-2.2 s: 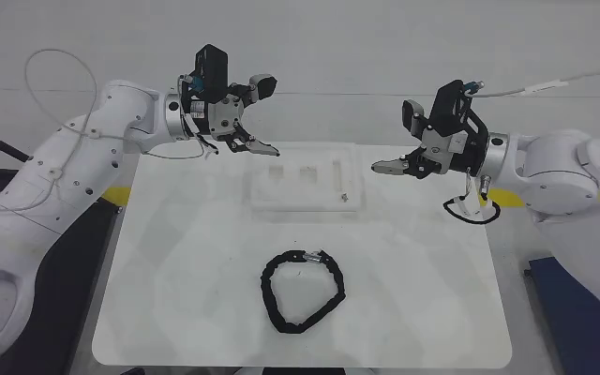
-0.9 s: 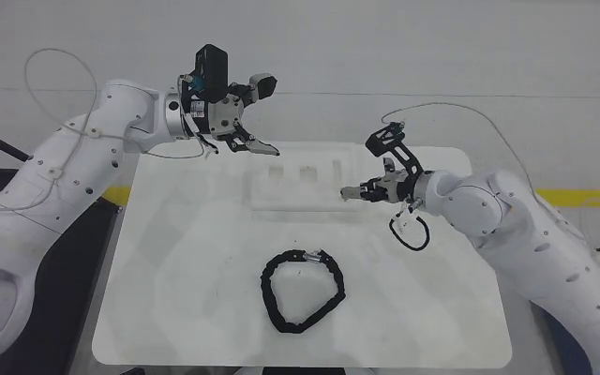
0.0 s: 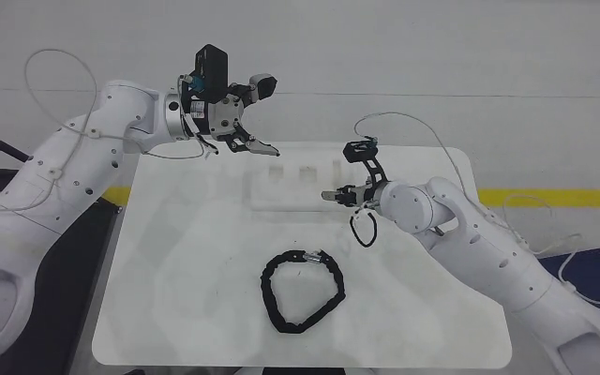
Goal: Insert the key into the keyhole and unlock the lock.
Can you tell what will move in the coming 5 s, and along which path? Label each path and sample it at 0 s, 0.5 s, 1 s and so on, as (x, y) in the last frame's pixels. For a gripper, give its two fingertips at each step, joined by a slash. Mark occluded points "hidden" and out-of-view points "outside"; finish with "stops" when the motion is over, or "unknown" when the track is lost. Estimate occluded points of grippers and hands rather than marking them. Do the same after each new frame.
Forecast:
silver key: hidden hidden hidden hidden hidden hidden hidden hidden hidden (349, 173) (365, 151)
robot's right gripper: (321, 196)/(366, 187) (319, 194)/(364, 192) (320, 194)/(364, 192) (308, 198)/(354, 194) (320, 201)/(351, 197) (332, 197)/(348, 196) (341, 199)/(343, 199) (345, 196)/(346, 196) (344, 193)/(345, 193) (351, 177)/(352, 177) (372, 150)/(372, 150)

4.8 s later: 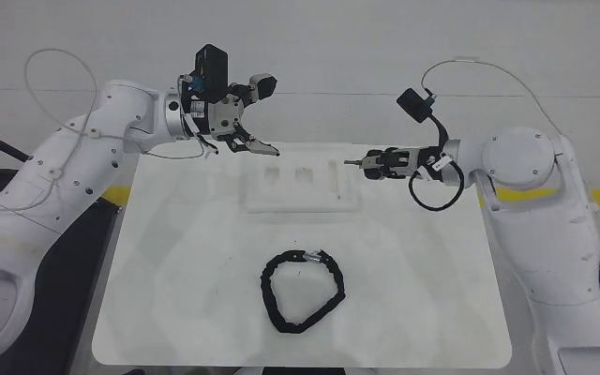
silver key: (356, 163) (377, 132) (381, 126) stops
robot's left gripper: (274, 80)/(278, 155) (274, 80)/(278, 155) (274, 80)/(278, 155) (285, 99)/(287, 172) (295, 162)/(295, 229) (304, 215)/(292, 282) (304, 221)/(292, 284) (304, 221)/(292, 284) (307, 227)/(303, 288) (312, 234)/(305, 289) (312, 241)/(309, 274)
robot's right gripper: (360, 164)/(361, 164) (381, 134)/(382, 134) (385, 128)/(385, 128) stops

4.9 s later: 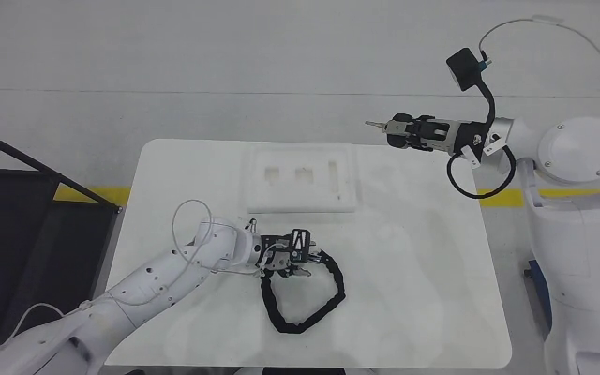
silver key: (381, 126) (381, 126) (381, 126) (379, 133) (381, 143) (383, 158) (381, 168) (378, 183) (378, 210) (386, 211) (384, 209)
black chain lock: (303, 290) (303, 290) (302, 288) (312, 270) (321, 244) (327, 213) (328, 206) (331, 214) (337, 217) (341, 220) (344, 224)
robot's left gripper: (312, 240)/(309, 277) (311, 243)/(310, 270) (314, 249)/(314, 250) (323, 237)/(323, 238) (331, 221)/(331, 223) (328, 196)/(328, 198) (333, 189)/(333, 191) (336, 194)/(336, 196) (350, 201)/(349, 203) (352, 203)/(352, 206) (358, 208)/(357, 210)
robot's right gripper: (385, 128)/(385, 128) (385, 128)/(385, 128) (385, 128)/(385, 128) (385, 128)/(385, 128) (381, 148)/(382, 148) (392, 154)/(392, 155) (387, 169)/(387, 169) (376, 194)/(376, 194) (382, 214)/(383, 213) (394, 217)/(394, 216) (387, 207)/(388, 207)

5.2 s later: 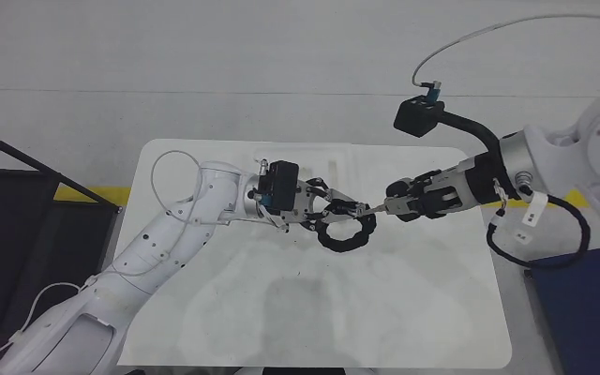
silver key: (382, 208) (380, 209) (379, 211) (378, 213) (377, 216) (374, 218) (372, 220) (372, 220) (378, 218) (379, 212) (374, 202)
robot's left gripper: (357, 207)/(357, 210) (358, 210)/(358, 212) (359, 208)/(358, 210) (361, 208)/(360, 211) (362, 211)/(361, 214) (363, 213)/(363, 215) (365, 216)/(365, 218) (366, 220)/(366, 223) (366, 220)/(366, 223) (358, 208)/(358, 211) (353, 194)/(353, 196)
robot's right gripper: (386, 208)/(386, 208) (385, 206)/(385, 206) (383, 209)/(384, 208) (381, 217)/(381, 217) (381, 218)/(381, 218) (376, 221)/(377, 221) (373, 223)/(373, 222) (371, 224)/(371, 224) (360, 221)/(377, 213) (358, 198)/(395, 180) (392, 207)/(420, 164)

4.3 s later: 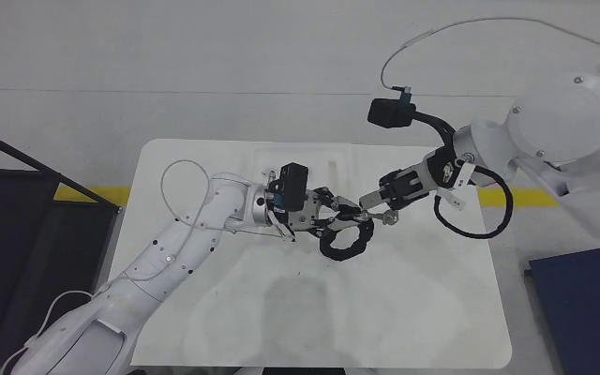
silver key: (381, 217) (376, 206) (372, 195) (367, 190) (363, 184) (363, 185) (359, 189) (364, 191) (368, 192) (362, 205) (360, 215)
black chain lock: (346, 232) (343, 227) (340, 223) (338, 222) (335, 217) (337, 218) (339, 219) (338, 217) (337, 216) (327, 225) (323, 234)
robot's left gripper: (362, 214)/(362, 216) (353, 197)/(353, 199) (352, 195)/(352, 197) (350, 201)/(350, 203) (346, 195)/(346, 197) (347, 194)/(348, 196) (351, 197)/(351, 199) (353, 197)/(353, 199) (356, 200)/(356, 202) (347, 213)/(347, 215) (344, 224)/(344, 226)
robot's right gripper: (358, 205)/(382, 197) (376, 198)/(412, 166) (400, 214)/(423, 162) (384, 216)/(408, 150) (371, 244)/(385, 170) (359, 251)/(370, 175) (353, 260)/(362, 183) (356, 265)/(363, 188) (373, 239)/(377, 155) (377, 237)/(381, 154) (372, 254)/(366, 166)

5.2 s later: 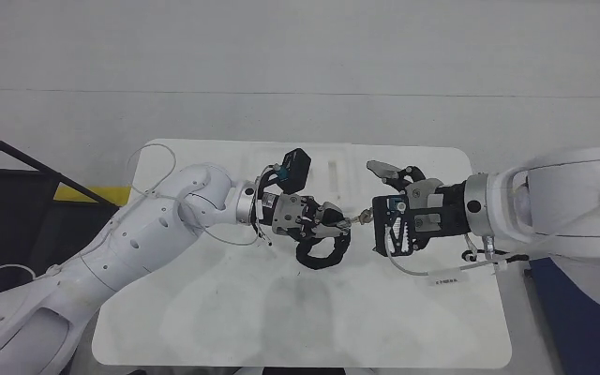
silver key: (360, 218) (361, 220) (359, 222) (356, 226) (352, 229) (343, 245) (335, 279) (335, 311) stops
black chain lock: (323, 238) (325, 238) (325, 240) (325, 246) (325, 251) (323, 258) (320, 264) (316, 272) stops
robot's left gripper: (344, 225)/(344, 227) (345, 226)/(345, 227) (346, 227)/(345, 229) (346, 228)/(346, 230) (346, 229)/(345, 231) (327, 245)/(326, 247) (336, 252)/(330, 282) (331, 166)/(326, 227) (321, 103)/(320, 172) stops
robot's right gripper: (377, 254)/(370, 168) (369, 243)/(363, 196) (362, 224)/(361, 215) (357, 224)/(357, 223) (358, 225)/(358, 223) (391, 227)/(414, 164) (399, 234)/(425, 167) (386, 226)/(409, 161) (383, 169)/(416, 112) (382, 158)/(413, 102) (382, 158)/(413, 102)

